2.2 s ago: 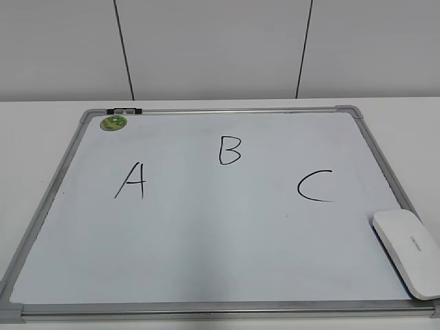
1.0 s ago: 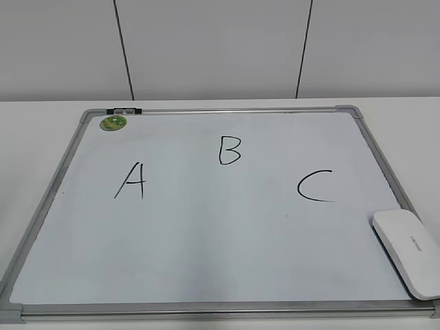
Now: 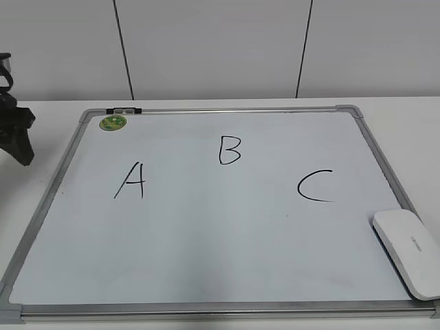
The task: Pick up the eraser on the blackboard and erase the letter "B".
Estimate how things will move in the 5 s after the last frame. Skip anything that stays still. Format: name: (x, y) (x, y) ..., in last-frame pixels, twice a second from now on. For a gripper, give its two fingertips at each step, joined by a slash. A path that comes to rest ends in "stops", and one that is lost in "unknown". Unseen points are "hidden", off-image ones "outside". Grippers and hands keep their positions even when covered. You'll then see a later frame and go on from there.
robot's left gripper: (18, 156)/(49, 156) (57, 170)/(75, 169) (68, 179)/(79, 178) (75, 180)/(76, 180) stops
robot's right gripper: outside outside outside outside outside outside outside outside (399, 247)/outside (386, 252)/(427, 243) (395, 267)/(432, 257)

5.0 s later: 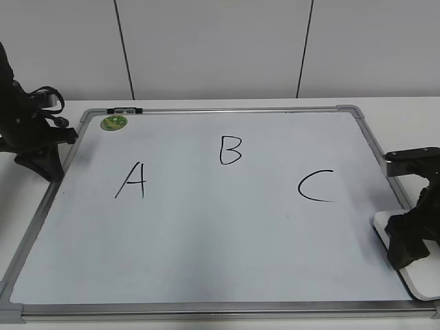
white board eraser: (411, 253) (411, 253) (414, 242) (372, 173) (312, 146) (262, 141) (256, 142) (250, 138) (245, 139) (241, 141) (240, 142)
robot's right gripper: (395, 267)/(432, 257) (400, 271)/(434, 263) (403, 260)/(437, 252) (360, 193)/(392, 182) (291, 138)/(319, 128) (248, 148)/(271, 139) (242, 146)/(265, 136) (239, 148)/(261, 139) (201, 164)/(222, 150) (196, 167)/(217, 151) (232, 154)/(253, 141)

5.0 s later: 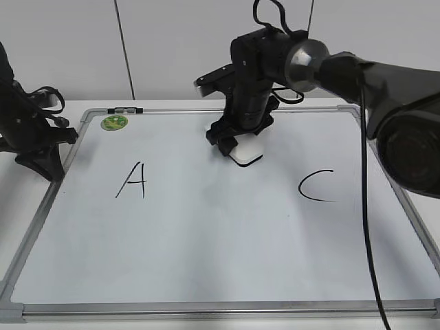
white board eraser: (236, 143) (277, 125) (317, 107) (358, 106) (382, 149) (377, 158) (375, 165) (375, 168) stops
robot's left gripper: (75, 180)/(77, 180) (74, 180)/(77, 180) (74, 180)/(76, 180) (74, 180)/(76, 180) (74, 180)/(77, 180) (74, 180)/(77, 180) (74, 180)/(77, 180) (74, 180)/(77, 180) (74, 180)/(77, 180) (57, 149)/(84, 149) (28, 64)/(62, 62)
robot's right gripper: (229, 155)/(250, 141) (254, 148)/(276, 136) (283, 89)/(308, 77) (346, 112)/(376, 103) (364, 163)/(395, 159) (357, 165)/(387, 162) (359, 170)/(389, 168) (358, 174)/(387, 172) (355, 175)/(390, 173) (375, 144)/(412, 141) (420, 130)/outside

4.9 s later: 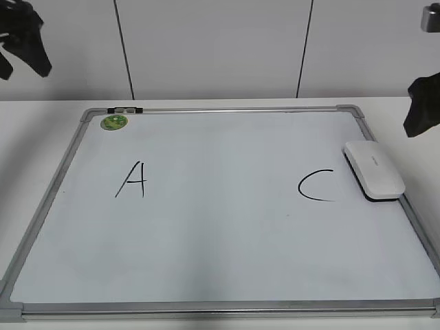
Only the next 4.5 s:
robot's left gripper: (37, 73)/(70, 71) outside outside outside outside outside outside outside stops
robot's right gripper: (411, 132)/outside outside outside outside outside outside outside outside outside outside

